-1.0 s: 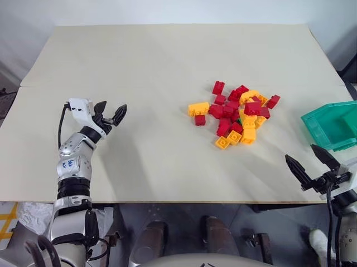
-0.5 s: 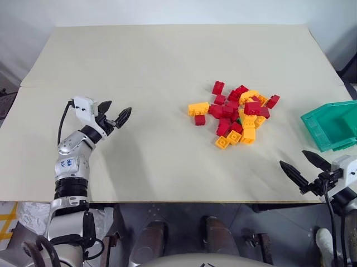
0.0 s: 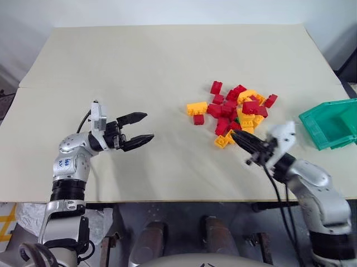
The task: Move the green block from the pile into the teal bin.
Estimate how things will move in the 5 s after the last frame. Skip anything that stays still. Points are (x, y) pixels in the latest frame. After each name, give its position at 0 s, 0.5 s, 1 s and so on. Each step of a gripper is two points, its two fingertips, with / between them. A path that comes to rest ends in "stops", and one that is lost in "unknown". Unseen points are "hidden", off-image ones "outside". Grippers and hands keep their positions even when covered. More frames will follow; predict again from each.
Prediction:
green block: (242, 121) (245, 121) (245, 120) (244, 120) (241, 119) (243, 119) (244, 120) (246, 118) (312, 105) (353, 106) hidden
long yellow block: (245, 118) (251, 114) (255, 109) (256, 105) (252, 103) (255, 103) hidden hidden hidden (254, 102) (255, 102)
red block: (251, 108) (253, 102) (254, 93) (253, 88) (248, 86) stops
left gripper: (147, 114)/(155, 135) (148, 118)/(153, 141) (148, 120)/(152, 145) (148, 120)/(152, 147) (147, 119)/(151, 146) (145, 122)/(151, 148) (144, 123)/(151, 149) (149, 119)/(156, 145) (186, 112)/(193, 139) (200, 110)/(207, 136) (163, 117)/(173, 138)
right gripper: (230, 134)/(234, 130) (237, 126)/(241, 122) (253, 123)/(258, 116) (264, 126)/(273, 113) (260, 118)/(275, 96) (238, 121)/(247, 100) (238, 132)/(242, 112) (241, 125)/(246, 112) (310, 112)/(314, 100) (342, 117)/(347, 101) (302, 132)/(309, 113)

